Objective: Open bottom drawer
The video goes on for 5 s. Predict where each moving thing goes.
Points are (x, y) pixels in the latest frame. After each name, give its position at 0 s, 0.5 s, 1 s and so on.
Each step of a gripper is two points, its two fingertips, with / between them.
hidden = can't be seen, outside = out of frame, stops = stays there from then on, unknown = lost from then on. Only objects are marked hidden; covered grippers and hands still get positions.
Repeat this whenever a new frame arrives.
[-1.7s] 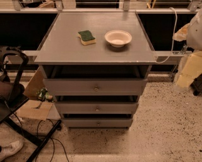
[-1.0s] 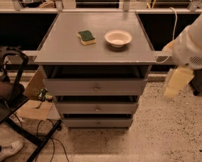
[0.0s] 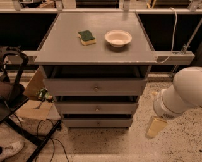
robot gripper: (152, 93)/(149, 137) (145, 97)/(143, 139) (130, 109)/(131, 148) (121, 118)/(121, 153) (116, 123)/(116, 154) (113, 124)/(113, 154) (108, 124)/(108, 152) (104, 124)/(104, 150) (104, 122)/(104, 146) (106, 120)/(104, 143) (107, 118)/(104, 140)

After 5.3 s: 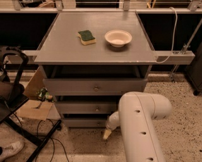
grey bottom drawer: (98, 121) (98, 121) (98, 121) (98, 121) (98, 122) (98, 123) (98, 124) (98, 125) (98, 125) stops
robot gripper: (108, 117)/(104, 139) (107, 116)/(103, 136) (106, 117)/(103, 130) (106, 118)/(104, 127) (106, 120)/(104, 127) (107, 121)/(105, 127) (108, 123)/(106, 129) (108, 124)/(107, 129) (109, 124)/(107, 129) (110, 126)/(108, 131) (110, 127)/(108, 132)

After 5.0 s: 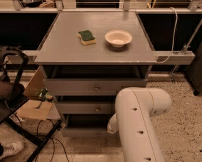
robot gripper: (110, 127)/(108, 132) (115, 134)/(114, 143) (120, 142)/(119, 154) (122, 147)/(121, 161) (118, 147)/(117, 161) (115, 146)/(114, 161) (113, 144)/(111, 161) (112, 142)/(111, 161) (113, 137)/(114, 161) (114, 133)/(115, 160) (113, 130)/(113, 155)

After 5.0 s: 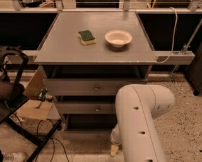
robot gripper: (113, 130)/(113, 155) (110, 128)/(109, 153) (107, 127)/(107, 152) (107, 129)/(107, 153) (109, 131)/(108, 151) (109, 132)/(109, 147) (110, 134)/(110, 146) stops

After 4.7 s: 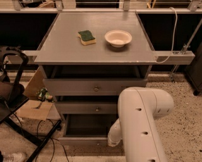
grey bottom drawer: (98, 131) (98, 131) (98, 131) (98, 131) (98, 131) (98, 131) (98, 131) (98, 131) (98, 131) (98, 132) (98, 135)
robot gripper: (110, 135)/(110, 146) (110, 135)/(110, 145) (110, 135)/(109, 146) (110, 135)/(109, 148) (110, 133)/(110, 152) (111, 131)/(112, 154) (113, 131)/(114, 154) (114, 133)/(115, 155) (115, 134)/(117, 155) (116, 137)/(118, 153) (117, 142)/(119, 153)

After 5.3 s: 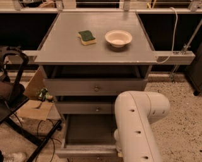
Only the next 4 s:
grey bottom drawer: (98, 137) (98, 139) (98, 140) (98, 141) (98, 142) stops
robot gripper: (118, 147)/(120, 157) (119, 151)/(121, 160) (119, 152)/(122, 161) (120, 154)/(123, 161) (121, 155)/(123, 161) (121, 156)/(123, 161) (121, 156)/(123, 161) (123, 157)/(126, 161) (130, 153)/(133, 161)

